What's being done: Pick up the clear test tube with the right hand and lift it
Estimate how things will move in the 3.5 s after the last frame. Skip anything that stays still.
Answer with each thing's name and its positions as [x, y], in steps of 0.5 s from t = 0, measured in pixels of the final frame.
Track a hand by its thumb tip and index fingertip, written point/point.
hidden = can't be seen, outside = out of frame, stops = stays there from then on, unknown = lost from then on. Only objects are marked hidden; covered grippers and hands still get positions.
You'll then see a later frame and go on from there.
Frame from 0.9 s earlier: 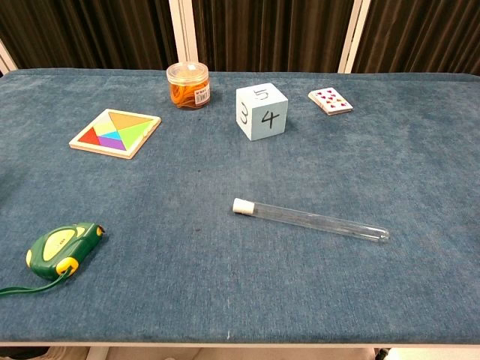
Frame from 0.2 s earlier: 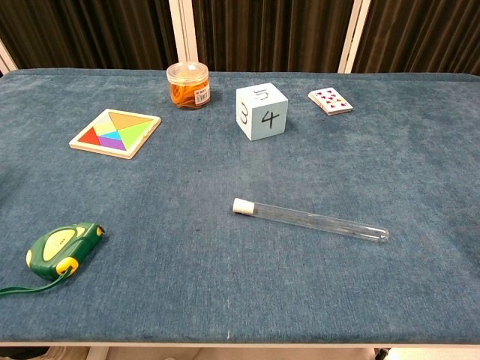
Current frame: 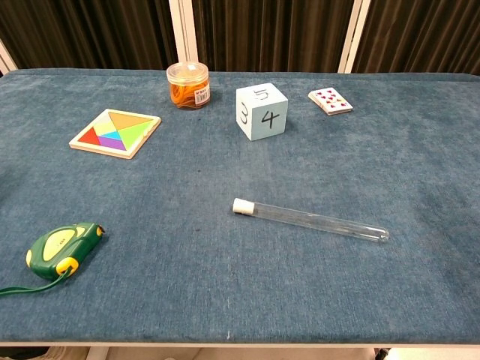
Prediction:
clear test tube with white cap: [311, 220] [311, 220] [309, 217] [306, 209] [301, 203] [293, 186] [286, 138] [285, 79]
silver and black robot hand: outside [364, 218]/[346, 173] [313, 221]/[306, 196] [302, 215]/[300, 202] [300, 212]/[300, 201] [296, 195]/[294, 184] [292, 146]/[290, 135] [294, 88]/[292, 76]

